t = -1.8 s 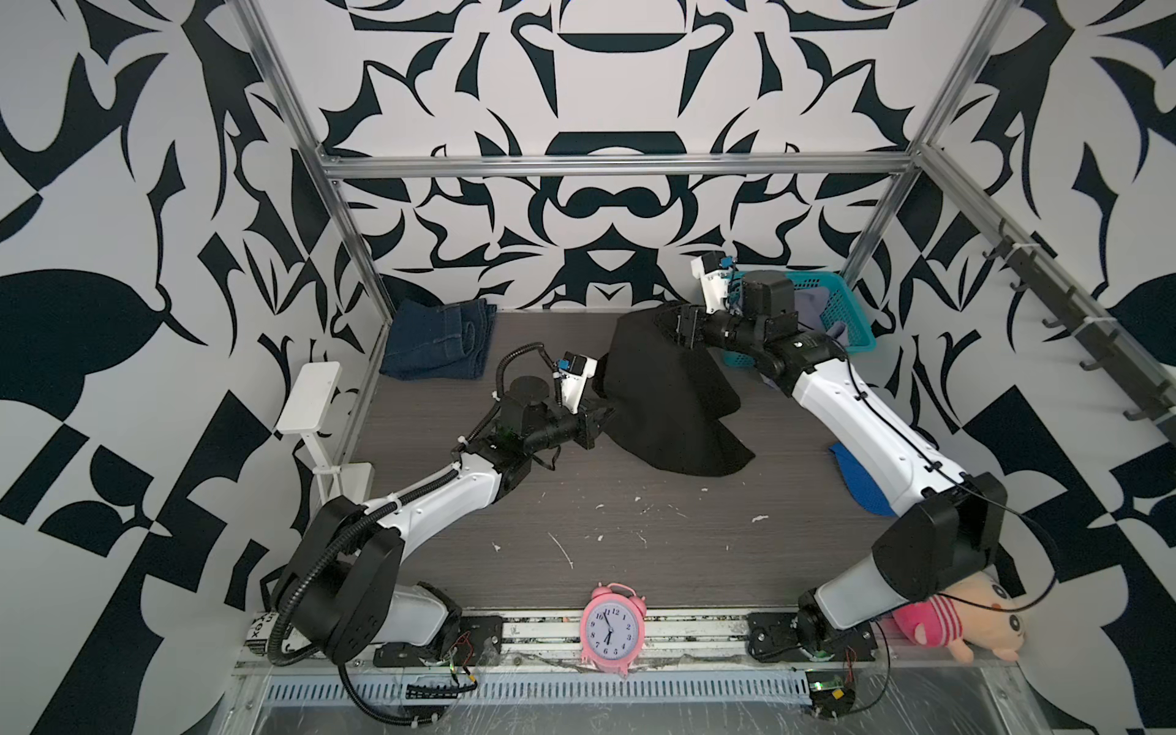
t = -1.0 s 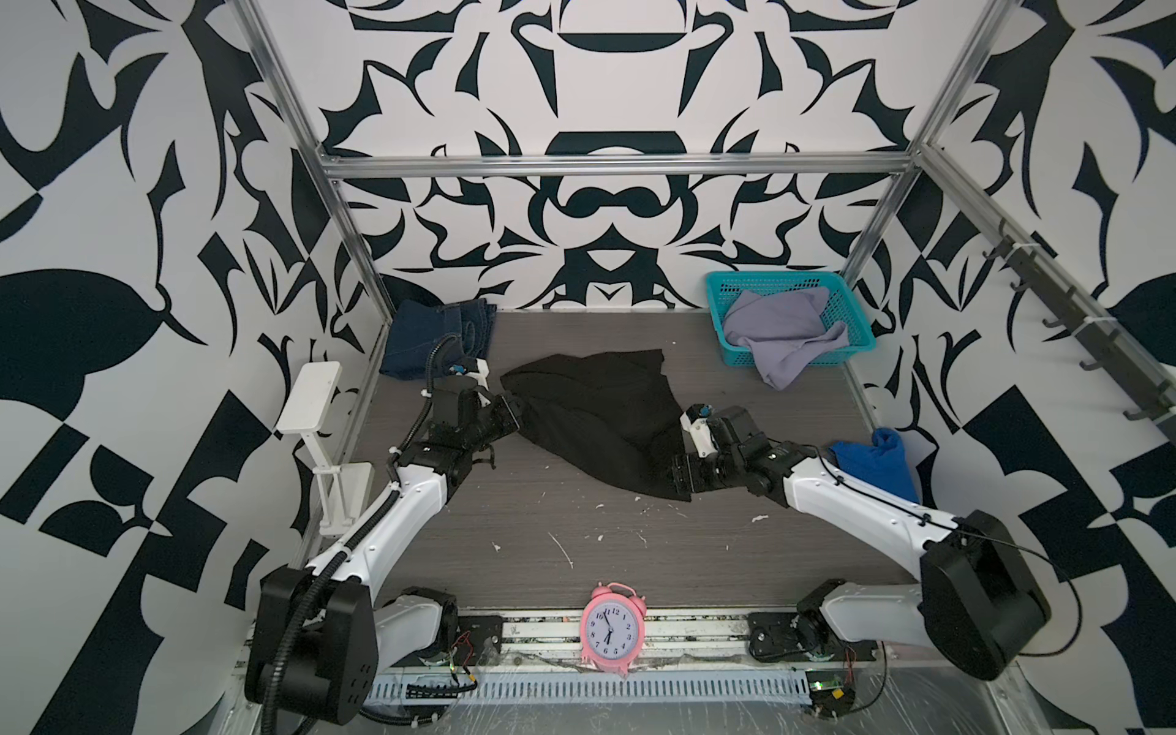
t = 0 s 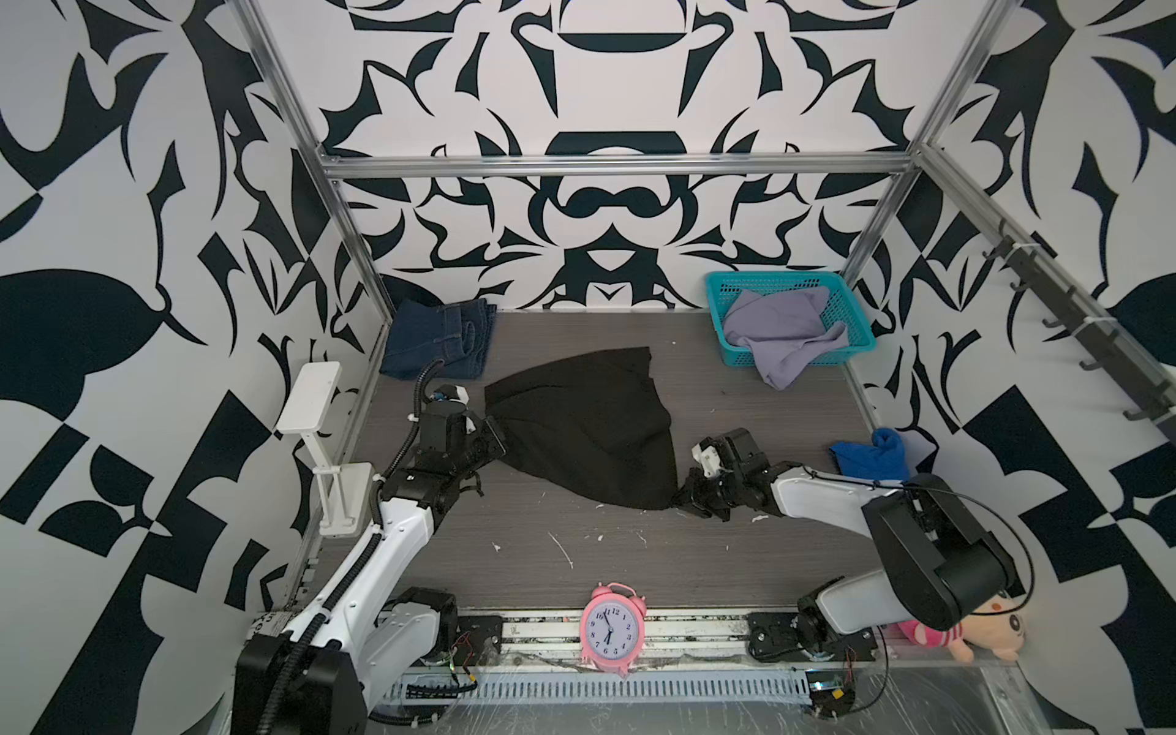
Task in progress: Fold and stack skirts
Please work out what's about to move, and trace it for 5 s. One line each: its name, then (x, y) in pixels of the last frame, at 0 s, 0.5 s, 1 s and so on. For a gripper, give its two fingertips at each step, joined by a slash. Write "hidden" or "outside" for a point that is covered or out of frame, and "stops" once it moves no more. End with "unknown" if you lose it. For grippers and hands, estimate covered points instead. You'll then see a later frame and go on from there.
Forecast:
black skirt: (590, 424) (579, 437) (579, 437) (579, 436) (587, 420) (610, 416) (625, 431) (614, 426) (594, 404) stops
robot's left gripper: (500, 430)/(502, 429) (483, 451)/(503, 438) (482, 521)/(500, 498) (501, 506)/(502, 505) (487, 454)/(489, 453) (475, 360)/(477, 359) (483, 383)/(485, 382) (508, 376)/(510, 375) (494, 341)/(507, 331) (468, 338)/(493, 320) (481, 464)/(504, 447)
robot's right gripper: (671, 502)/(671, 502) (675, 481)/(675, 482) (673, 486)/(673, 487) (674, 485)/(675, 485) (694, 434)/(694, 434) (748, 348)/(748, 348) (798, 362)/(798, 362) (712, 343)/(712, 343) (674, 296)/(690, 298) (688, 281)/(713, 286) (672, 449)/(694, 453)

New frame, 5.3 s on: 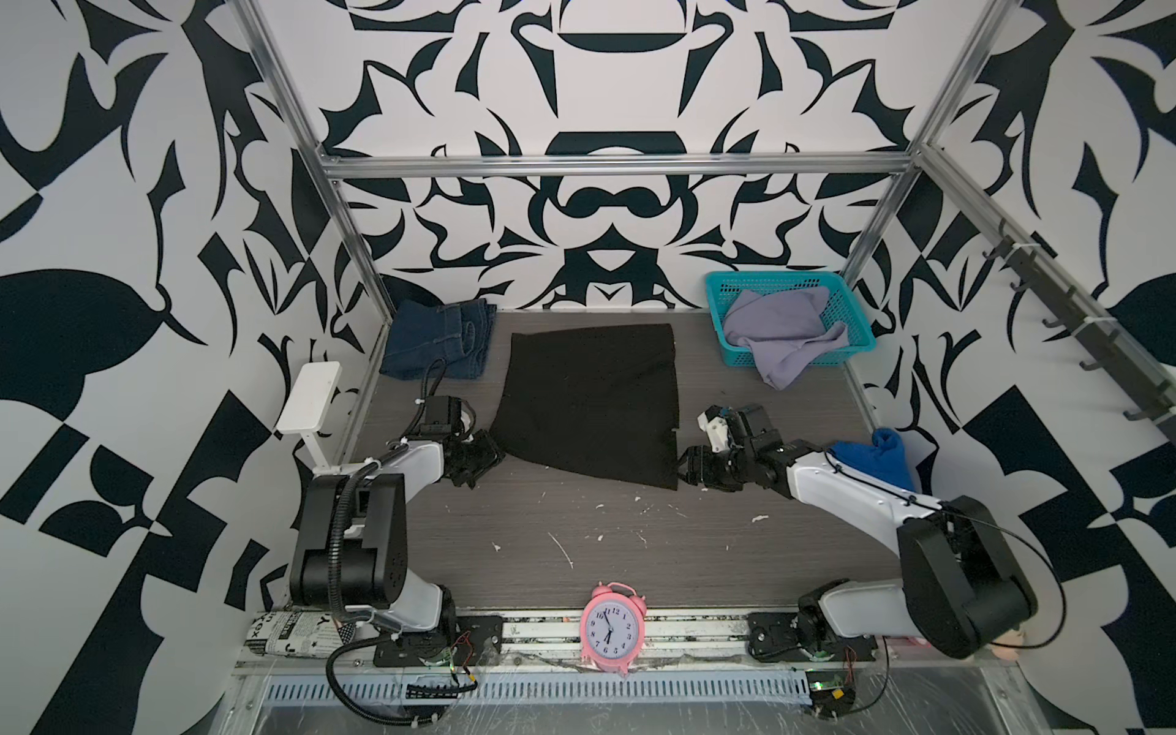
robot's left gripper: (490, 465)/(504, 454) (493, 452)/(501, 446) (491, 442)/(492, 441) (498, 462)/(500, 460) (526, 468)/(537, 463) (498, 451)/(501, 449) (520, 463)/(528, 458) (518, 432)/(519, 431) (515, 441)/(517, 439) (504, 445)/(511, 440) (528, 469)/(530, 468)
robot's right gripper: (671, 470)/(692, 475) (668, 472)/(677, 475) (678, 469)/(678, 469) (709, 460)/(709, 460) (707, 460)/(707, 461) (710, 458)/(710, 458) (708, 455)/(708, 455) (712, 453)/(712, 453) (715, 434)/(715, 434) (716, 436)/(724, 439) (684, 467)/(685, 467)

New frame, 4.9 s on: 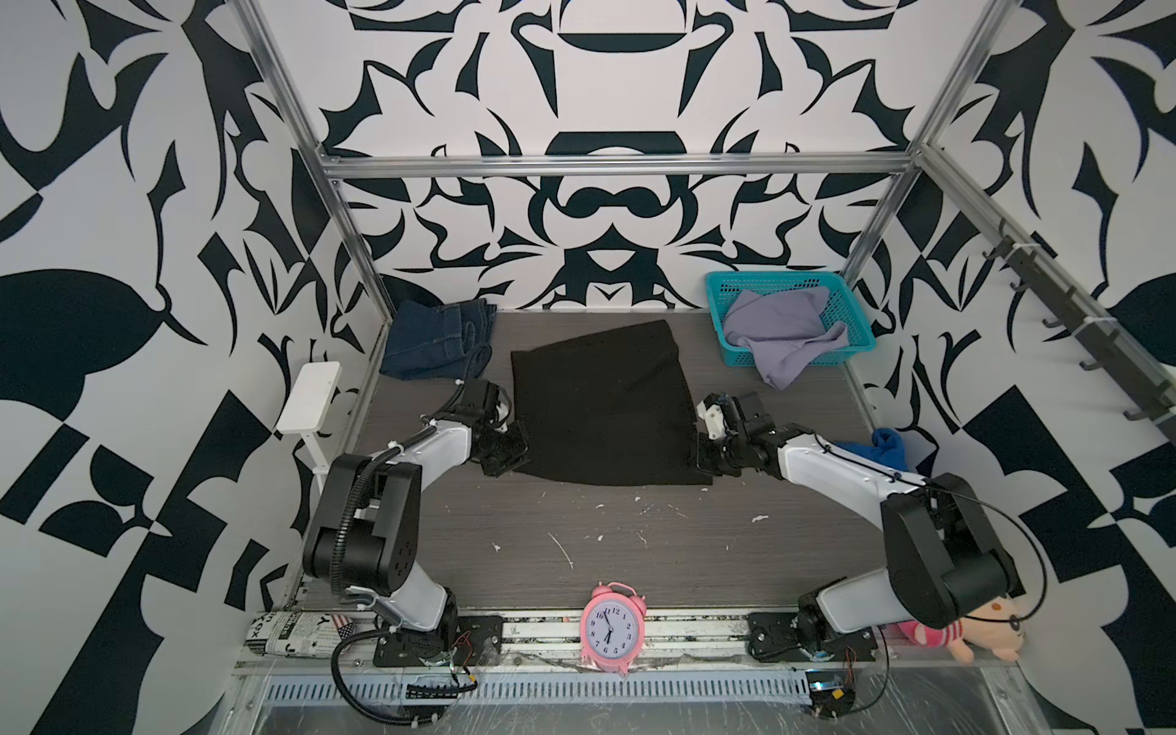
black skirt: (606, 408) (608, 408) (609, 407) (610, 406) (609, 406) (608, 406) (618, 429) (625, 430) (627, 421) stops
robot's left gripper: (530, 458)/(532, 457) (524, 460)/(530, 456) (510, 475)/(526, 461) (521, 464)/(522, 463) (520, 466)/(521, 465) (519, 467)/(520, 466) (521, 493)/(522, 492) (524, 483)/(525, 482) (522, 429)/(523, 428) (525, 413)/(526, 412) (529, 403)/(530, 403)
robot's right gripper: (683, 460)/(684, 460) (688, 473)/(689, 473) (694, 454)/(698, 455) (697, 459)/(707, 462) (700, 479)/(715, 490) (700, 477)/(700, 477) (716, 488)/(717, 488) (738, 461)/(739, 461) (726, 398)/(726, 398) (719, 383)/(719, 383) (710, 374)/(710, 374)

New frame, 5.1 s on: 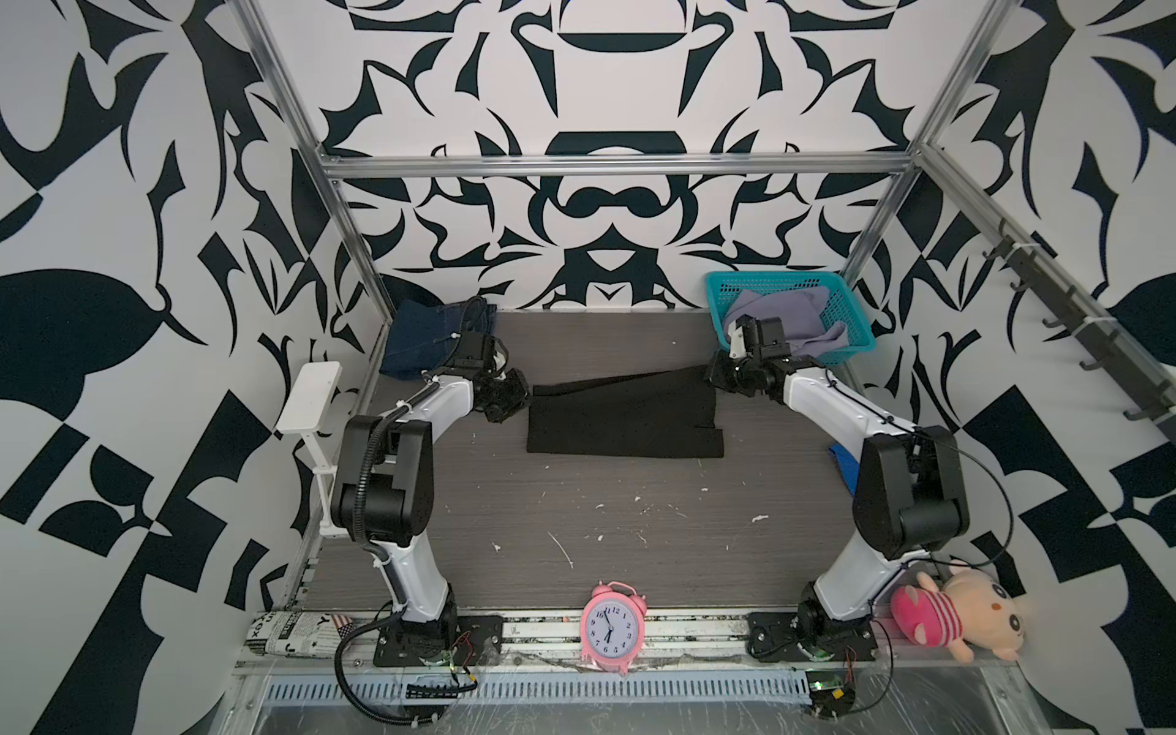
black skirt: (627, 413) (630, 412) (630, 413) (629, 423) (627, 435) (621, 448) stops
robot's left gripper: (529, 401)/(531, 400) (502, 382)/(524, 367) (544, 400)/(553, 395) (550, 415)/(558, 410) (542, 440)/(550, 435) (534, 409)/(542, 404) (533, 414)/(537, 410) (517, 392)/(526, 386) (524, 471)/(527, 468) (513, 468)/(527, 455) (506, 464)/(527, 443)
robot's right gripper: (708, 370)/(708, 370) (701, 339)/(714, 345) (665, 387)/(669, 388) (668, 421)/(670, 422) (674, 459)/(676, 459) (663, 424)/(667, 425) (649, 414)/(652, 415) (653, 387)/(658, 389) (670, 467)/(677, 469) (672, 473)/(678, 474) (685, 428)/(697, 433)

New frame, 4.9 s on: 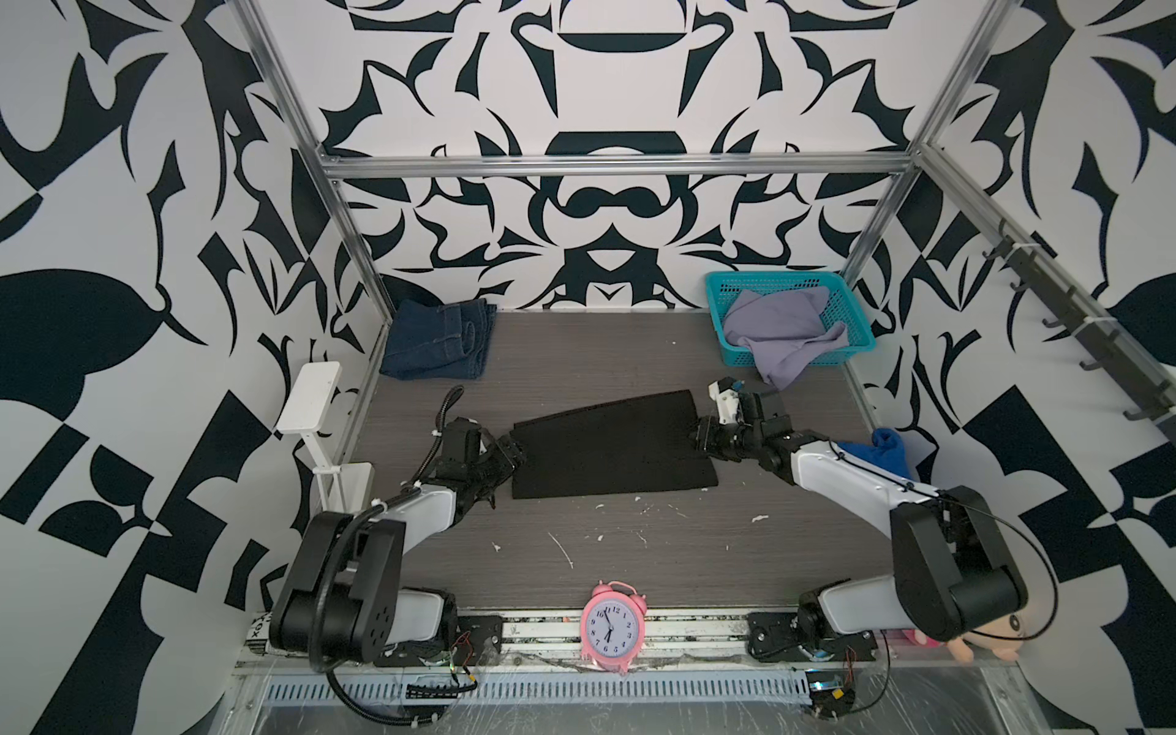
black skirt: (616, 447) (621, 445) (619, 445) (604, 447) (590, 448) stops
robot's left gripper: (505, 468)/(526, 447) (527, 449)/(531, 445) (525, 452)/(527, 451) (496, 438)/(498, 436) (507, 420)/(509, 419) (509, 424)/(511, 423) (448, 465)/(477, 437) (477, 458)/(501, 430) (521, 450)/(527, 443) (506, 452)/(509, 449) (522, 420)/(525, 418)
robot's right gripper: (681, 433)/(691, 437) (685, 442)/(699, 448) (683, 441)/(697, 447) (642, 425)/(654, 426) (622, 439)/(629, 438) stops

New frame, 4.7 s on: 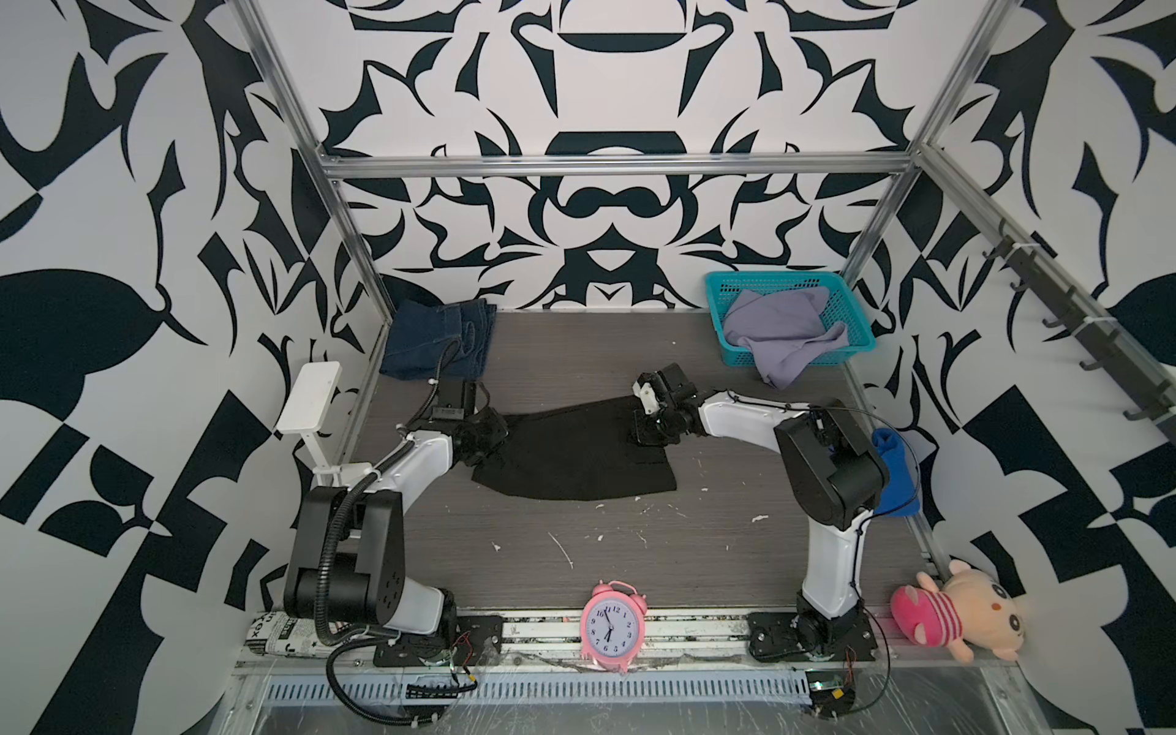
black skirt: (579, 450) (592, 447) (612, 445) (614, 449) stops
robot's left gripper: (504, 437)/(507, 435) (533, 412)/(537, 411) (587, 404)/(591, 403) (591, 415)/(595, 414) (593, 415)/(596, 415) (603, 417)/(608, 417) (629, 405)/(650, 402) (619, 370)/(635, 365) (618, 427)/(624, 426) (635, 468)/(638, 468) (620, 435)/(635, 434)
robot's right gripper: (624, 437)/(632, 437) (622, 435)/(630, 435) (619, 433)/(625, 434) (640, 416)/(650, 418) (656, 446)/(674, 454) (644, 443)/(656, 449) (644, 443)/(655, 449) (646, 444)/(658, 450) (675, 422)/(688, 425) (662, 423)/(669, 425) (650, 427)/(655, 429)

